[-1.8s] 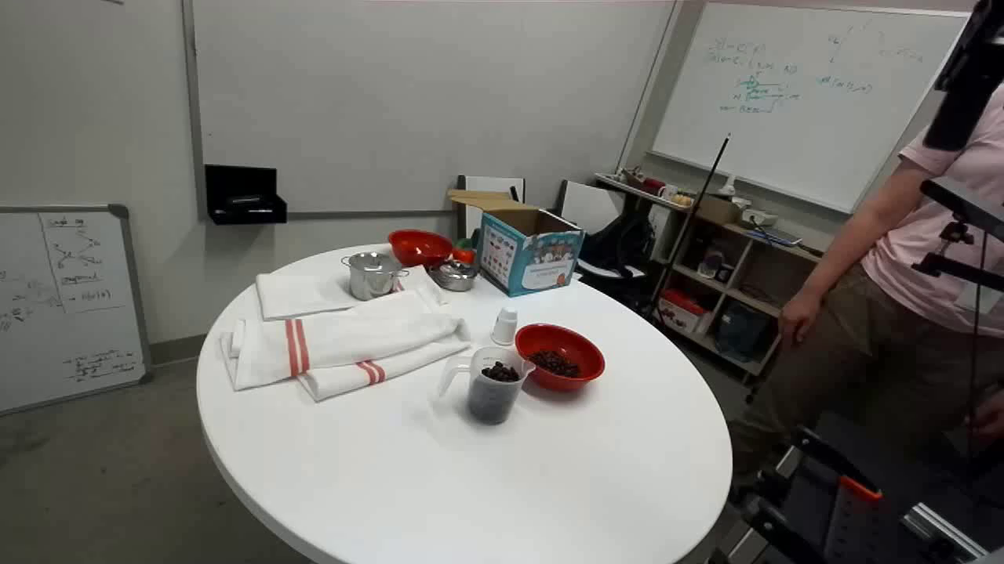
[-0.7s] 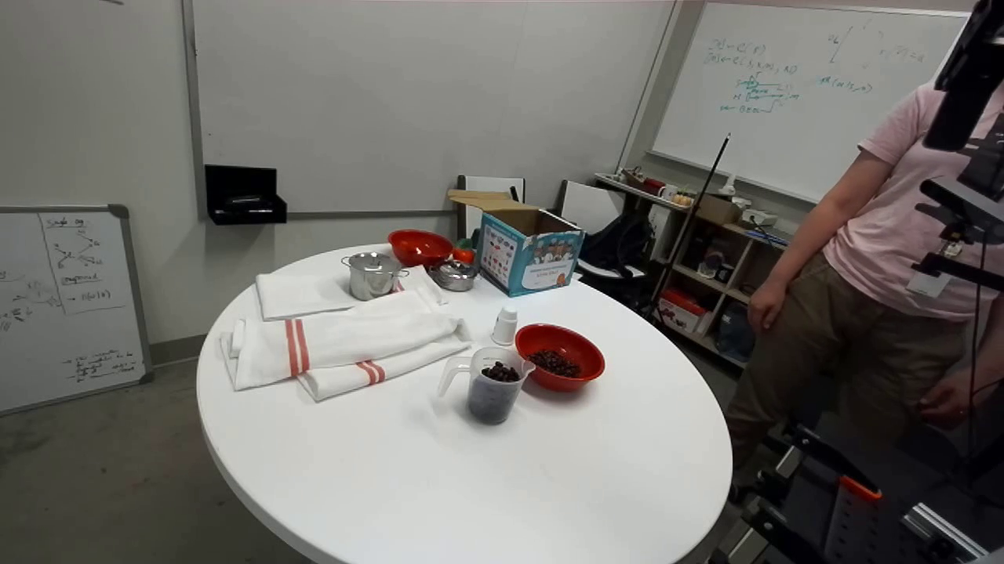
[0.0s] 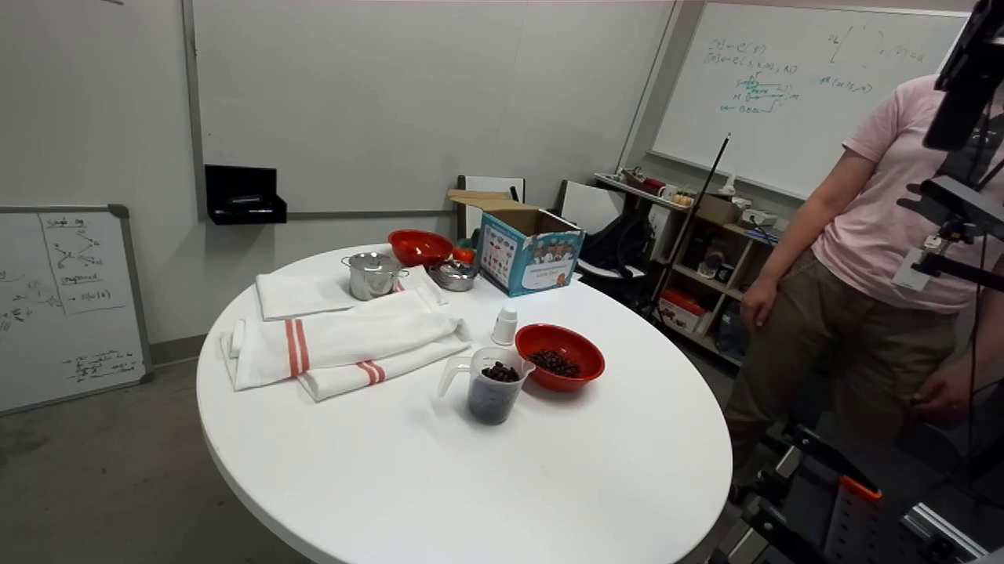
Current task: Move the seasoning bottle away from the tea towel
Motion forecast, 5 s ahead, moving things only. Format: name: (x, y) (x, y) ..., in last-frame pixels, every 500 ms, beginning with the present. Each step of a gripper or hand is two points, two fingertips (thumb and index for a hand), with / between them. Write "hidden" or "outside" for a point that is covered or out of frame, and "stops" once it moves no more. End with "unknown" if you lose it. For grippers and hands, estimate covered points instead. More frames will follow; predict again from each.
human hand on the left: (758, 326)/(748, 332) (749, 322)/(739, 328) (739, 320)/(729, 326) (736, 320)/(727, 326) (768, 331)/(758, 338) (809, 345)/(797, 353) (834, 353)/(822, 361) stops
human hand on the right: (908, 399)/(913, 415) (874, 359)/(884, 396) (851, 347)/(865, 386) (864, 355)/(863, 376) (909, 376)/(908, 394) (962, 399)/(964, 419) (993, 414)/(998, 434) outside outside outside outside
gripper: (938, 145)/outside (938, 145)/outside (938, 145)/outside (938, 145)/outside (938, 145)/outside (853, 104)/(876, 71) (767, 74)/(753, 43) (742, 70)/(716, 39) (665, 92)/(617, 75) (611, 154)/(560, 152) (604, 158)/(553, 156)

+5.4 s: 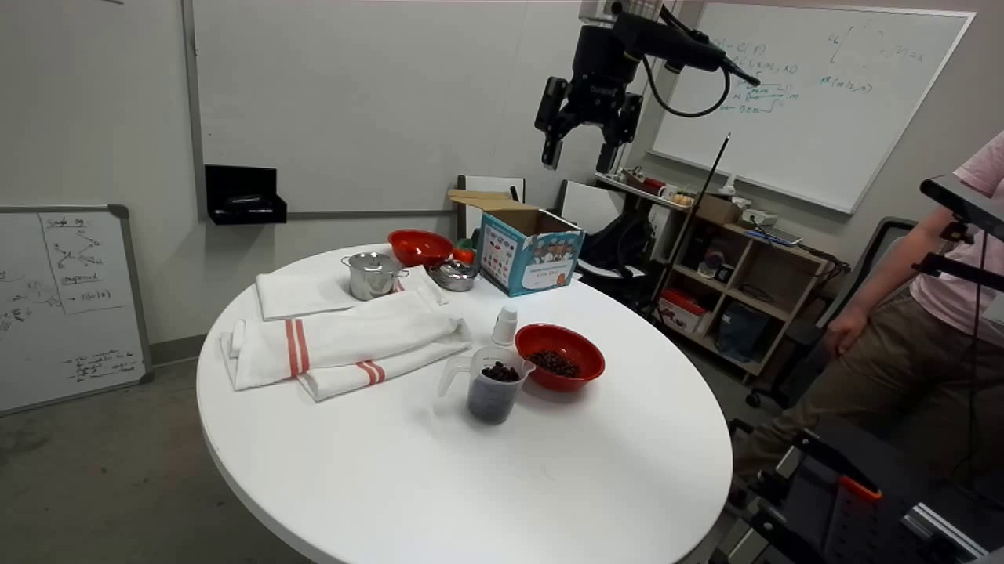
human hand on the left: (839, 352)/(828, 359) (852, 327)/(838, 327) (846, 330)/(834, 330) (824, 327)/(812, 326) (805, 331)/(779, 328) (806, 344)/(771, 335) (806, 345)/(773, 334) outside outside outside outside
gripper: (600, 172)/(551, 169) (571, 198)/(526, 199) (556, 225)/(514, 228) (562, 255)/(523, 262) (561, 257)/(522, 265) (553, 265)/(514, 273) (544, 279)/(506, 289) (546, 290)/(509, 302) (541, 299)/(503, 311) (535, 310)/(505, 319) (530, 323)/(513, 328)

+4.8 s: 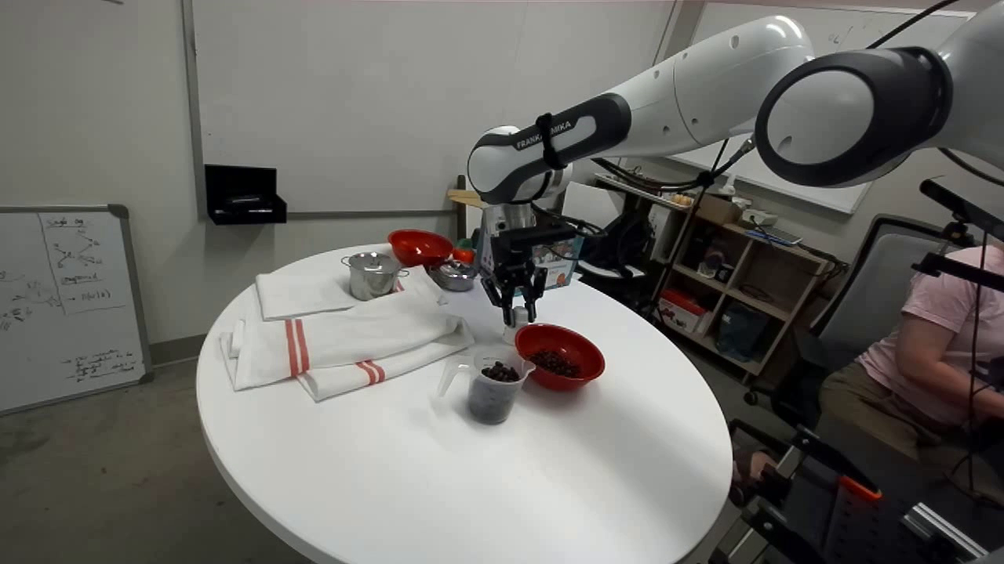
small white seasoning bottle: (516, 326) (511, 299) (509, 271) (534, 249) (575, 263) (609, 296) (617, 324) (621, 336) stops
gripper: (532, 323)/(514, 328) (525, 317)/(508, 321) (523, 269)/(505, 272) (549, 243)/(531, 244) (590, 265)/(571, 265) (625, 297)/(605, 295) (630, 328)/(610, 325) (633, 340)/(614, 337) (635, 341)/(616, 338) (643, 339)/(604, 331) (630, 337)/(591, 326)

